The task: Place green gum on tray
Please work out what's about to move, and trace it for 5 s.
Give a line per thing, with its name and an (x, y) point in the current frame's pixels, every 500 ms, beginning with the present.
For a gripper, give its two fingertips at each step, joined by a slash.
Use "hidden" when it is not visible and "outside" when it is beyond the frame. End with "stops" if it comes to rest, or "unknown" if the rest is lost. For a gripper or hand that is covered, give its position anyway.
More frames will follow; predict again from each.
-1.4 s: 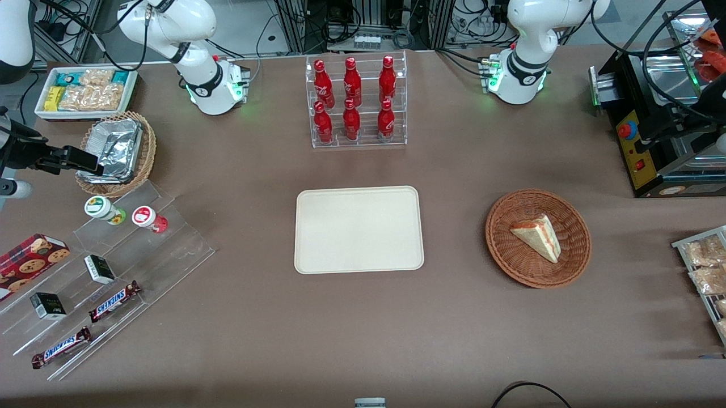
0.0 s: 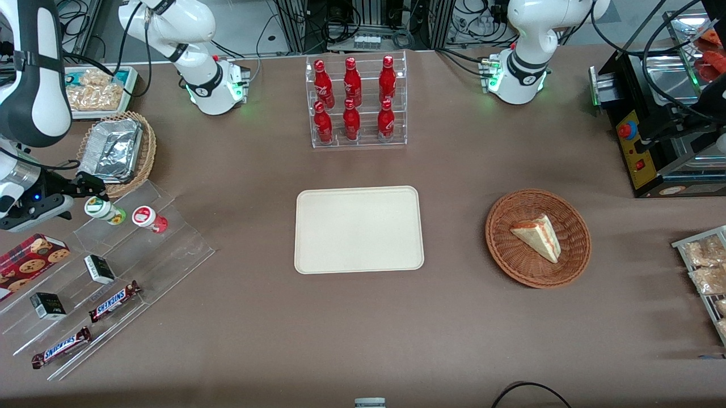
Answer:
green gum bottle with white lid: (104, 210) (104, 210) (104, 210) (103, 210) (101, 210) (105, 206) (155, 196) hidden hidden hidden hidden
gripper: (72, 216)/(106, 200) (79, 218)/(111, 199) (81, 219)/(113, 201) (91, 217)/(114, 203) (91, 216)/(111, 205) (79, 210)/(99, 196) (132, 202)/(153, 191) (232, 179)/(254, 173) (316, 192)/(337, 190) (351, 204)/(369, 203) (355, 208)/(373, 207)

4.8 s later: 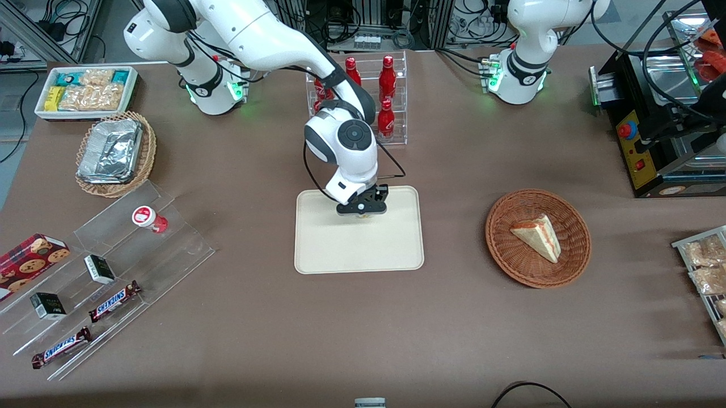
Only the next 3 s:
gripper: (355, 205)/(373, 204) (355, 209)/(373, 208) (341, 215)/(371, 214) (297, 200)/(332, 200) (205, 181)/(243, 179) (114, 173)/(152, 169) (67, 168)/(108, 165)

